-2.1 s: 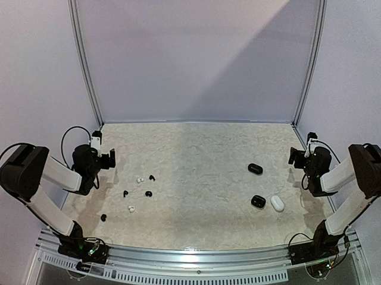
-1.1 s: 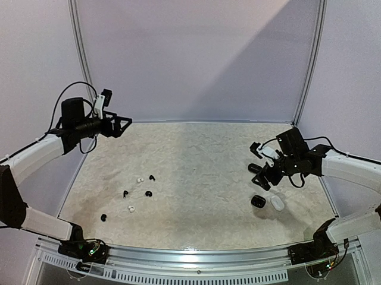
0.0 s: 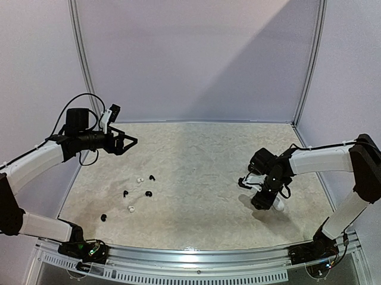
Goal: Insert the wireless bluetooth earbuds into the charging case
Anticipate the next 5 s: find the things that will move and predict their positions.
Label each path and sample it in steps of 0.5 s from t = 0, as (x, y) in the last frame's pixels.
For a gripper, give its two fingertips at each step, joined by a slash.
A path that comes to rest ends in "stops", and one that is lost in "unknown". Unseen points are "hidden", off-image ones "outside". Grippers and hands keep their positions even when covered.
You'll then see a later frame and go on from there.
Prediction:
glossy black charging case: (258, 201) hidden hidden hidden hidden (148, 126) (148, 127) (147, 128) (146, 130) (147, 132) (147, 134)
robot's left gripper: (124, 134)/(137, 141) (126, 133)/(135, 135) (141, 119)/(146, 124) (145, 126)/(150, 131) (147, 129)/(149, 130) (147, 126)/(147, 129) (148, 127)/(147, 131) (146, 128)/(145, 132) (147, 133)/(146, 140) (147, 136)/(146, 140) (145, 137)/(145, 142)
robot's right gripper: (257, 208)/(263, 197) (248, 185)/(253, 176) (170, 130)/(176, 116) (147, 134)/(152, 119) (143, 144)/(153, 119) (159, 131)/(169, 108) (152, 140)/(156, 130) (149, 135)/(151, 130) (151, 139)/(153, 134) (151, 139)/(153, 134) (148, 142)/(154, 128)

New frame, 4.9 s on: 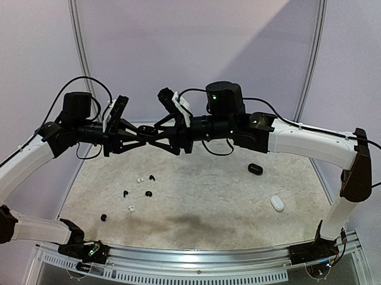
glossy black charging case: (147, 134) (145, 139) (145, 142) (147, 139) (146, 136) (146, 138) (144, 143) (144, 147) (146, 140) (146, 135) (142, 130)
robot's left gripper: (146, 136)/(145, 141) (143, 141)/(142, 148) (142, 147)/(141, 153) (145, 145)/(146, 148) (142, 139)/(143, 142) (143, 141)/(144, 145) (142, 146)/(142, 151) (141, 152)/(141, 157) (143, 146)/(143, 149) (143, 141)/(144, 144) (139, 136)/(141, 138)
robot's right gripper: (149, 143)/(154, 128) (147, 140)/(152, 129) (148, 134)/(154, 124) (152, 118)/(162, 109) (143, 132)/(152, 122) (144, 137)/(150, 127) (144, 140)/(149, 132) (146, 137)/(151, 130) (146, 136)/(152, 128) (149, 130)/(156, 123) (157, 116)/(168, 112)

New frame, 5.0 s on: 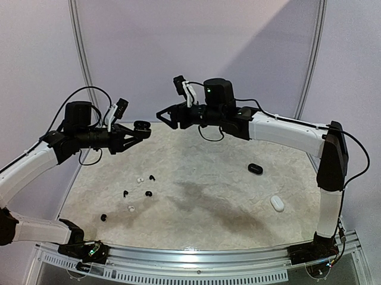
glossy black charging case: (142, 129) (118, 116) (118, 122) (118, 122) (118, 122) (119, 122) (122, 123) stops
black stem earbud: (152, 178) (152, 178) hidden hidden hidden hidden hidden (211, 201) (210, 200) stops
robot's left gripper: (139, 136)/(141, 138) (116, 123)/(119, 124) (117, 129)/(119, 129) (117, 128)/(120, 129) (117, 128)/(120, 129) (118, 129)/(120, 129) (120, 130)/(122, 131) (122, 132)/(124, 134) stops
robot's right gripper: (157, 116)/(168, 112) (158, 136)/(170, 133) (146, 176)/(157, 169) (148, 177)/(155, 171) (155, 178)/(158, 175) (179, 186)/(182, 183) (204, 201)/(209, 198) (201, 205)/(213, 197) (206, 203)/(213, 196) (207, 202)/(211, 198) (204, 195)/(206, 193)

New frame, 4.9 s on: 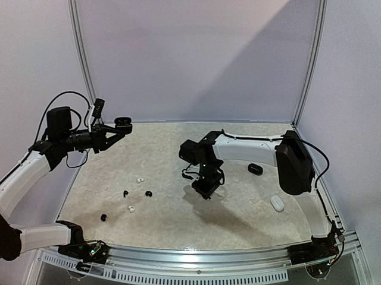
glossy black charging case: (123, 125) (124, 113) (131, 112) (129, 114) (129, 113) (128, 112) stops
robot's left gripper: (122, 132)/(124, 134) (124, 120)/(125, 122) (130, 118)/(131, 122) (129, 119)/(129, 125) (128, 119)/(129, 125) (128, 117)/(129, 123) stops
robot's right gripper: (205, 198)/(208, 195) (185, 128)/(189, 125) (146, 85)/(150, 82) (130, 101)/(133, 97) (132, 103)/(135, 99) (132, 106)/(135, 102) (131, 108)/(134, 104) stops

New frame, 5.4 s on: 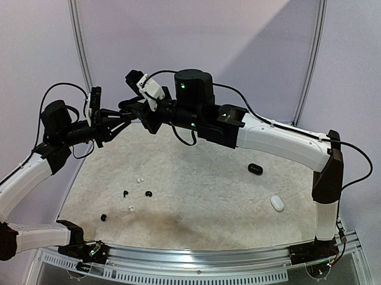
glossy black charging case: (129, 110) (130, 111) (131, 112) (132, 115) (133, 118) (133, 122) (132, 112) (130, 102) (129, 94) stops
black stem earbud: hidden hidden hidden hidden hidden (137, 122) (135, 112) (134, 101) (132, 92) stops
robot's left gripper: (129, 116)/(130, 120) (130, 116)/(131, 120) (131, 118)/(131, 122) (131, 120)/(132, 124) (132, 125)/(133, 129) (133, 128)/(133, 132) (129, 111)/(129, 114) (128, 101)/(127, 104) (131, 102)/(130, 105) stops
robot's right gripper: (127, 108)/(132, 102) (126, 109)/(132, 102) (125, 116)/(133, 105) (125, 118)/(134, 105) (130, 107)/(138, 96) (136, 102)/(140, 94) (151, 109)/(159, 97) (139, 97)/(144, 89) (134, 100)/(137, 96) stops

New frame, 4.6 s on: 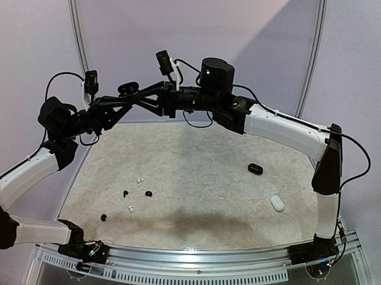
glossy black charging case: (129, 93) (129, 93) (130, 93) (134, 106) (165, 97) (173, 109) (176, 117) (177, 119) stops
black stem earbud: (133, 91) (133, 91) (133, 91) (137, 105) (168, 96) (176, 108) (179, 115) (180, 117) stops
robot's left gripper: (131, 101)/(130, 104) (131, 101)/(130, 104) (132, 101)/(131, 104) (135, 108)/(134, 117) (128, 136)/(134, 145) (118, 176)/(126, 178) (117, 193)/(125, 194) (121, 191)/(128, 191) (121, 195)/(126, 195) stops
robot's right gripper: (133, 101)/(135, 97) (132, 102)/(135, 98) (133, 103)/(134, 100) (137, 115)/(138, 111) (165, 104)/(168, 101) (175, 118)/(178, 114) (179, 124)/(182, 121) stops

